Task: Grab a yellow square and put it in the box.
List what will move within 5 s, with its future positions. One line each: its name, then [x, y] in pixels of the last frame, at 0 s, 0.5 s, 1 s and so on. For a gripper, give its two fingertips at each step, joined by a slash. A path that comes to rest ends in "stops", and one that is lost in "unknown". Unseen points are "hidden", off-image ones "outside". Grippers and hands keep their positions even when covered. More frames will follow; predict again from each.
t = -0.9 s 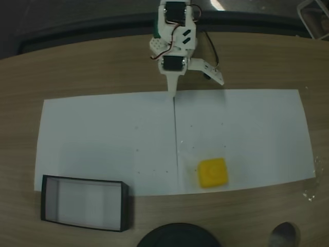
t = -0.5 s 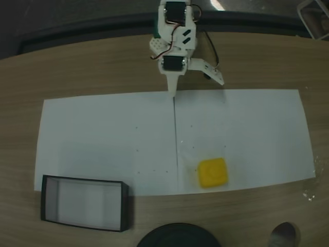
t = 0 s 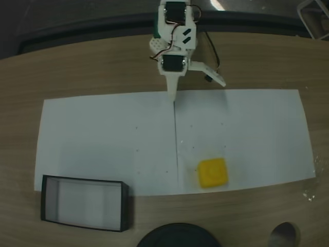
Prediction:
yellow square block: [212, 173] [212, 173] [212, 173] [212, 173] [212, 173] [211, 170] [191, 171] [45, 155] [76, 193] [93, 204] [98, 210]
white robot gripper: [172, 101]/[172, 98] [215, 93]/[202, 91] [232, 118]/[217, 104] [221, 171]/[211, 136] [222, 186]/[210, 149] [217, 183]/[209, 154] [195, 178]/[193, 158] [35, 163]/[54, 148] [69, 202]/[81, 184] [78, 199]/[90, 181] [98, 181]/[107, 168]

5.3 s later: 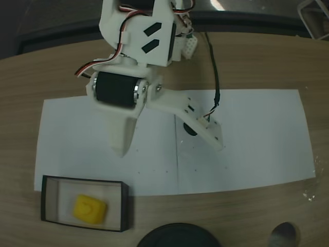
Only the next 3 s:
white robot gripper: [121, 156]/[124, 150] [209, 47]/[208, 46] [200, 61]/[199, 59] [191, 74]/[190, 72] [184, 90]/[183, 87] [181, 99]/[180, 96] [180, 97]/[180, 94]

